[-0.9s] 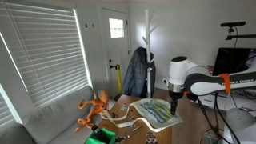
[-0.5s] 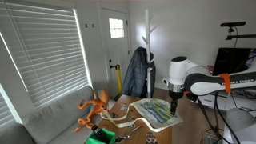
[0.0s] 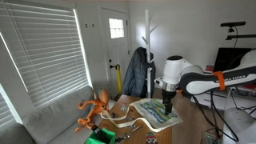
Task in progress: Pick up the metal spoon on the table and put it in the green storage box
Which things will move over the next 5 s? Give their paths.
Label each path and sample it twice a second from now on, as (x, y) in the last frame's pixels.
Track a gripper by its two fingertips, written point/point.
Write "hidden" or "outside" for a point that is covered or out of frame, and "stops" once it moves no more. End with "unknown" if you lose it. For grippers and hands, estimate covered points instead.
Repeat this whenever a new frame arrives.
metal spoon: (132, 132) (132, 132) (132, 132) (132, 132) (132, 132) (132, 132) (130, 130) (124, 124) (113, 125) (106, 127) (99, 129)
gripper: (164, 104)/(166, 114) (148, 110)/(153, 119) (145, 118)/(152, 127) (136, 119)/(143, 130) (132, 128)/(137, 134) (130, 131)/(133, 135) (131, 131)/(132, 131) (128, 125)/(129, 125) (113, 126)/(113, 127) (96, 128)/(96, 130) (92, 129)/(92, 130)

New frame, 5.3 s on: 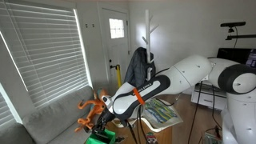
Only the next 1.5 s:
metal spoon: (94, 130) (95, 132) (98, 136) (98, 136)
gripper: (93, 133)/(93, 134) (94, 133)/(94, 134) (97, 130)/(96, 135) (92, 119)/(91, 131)

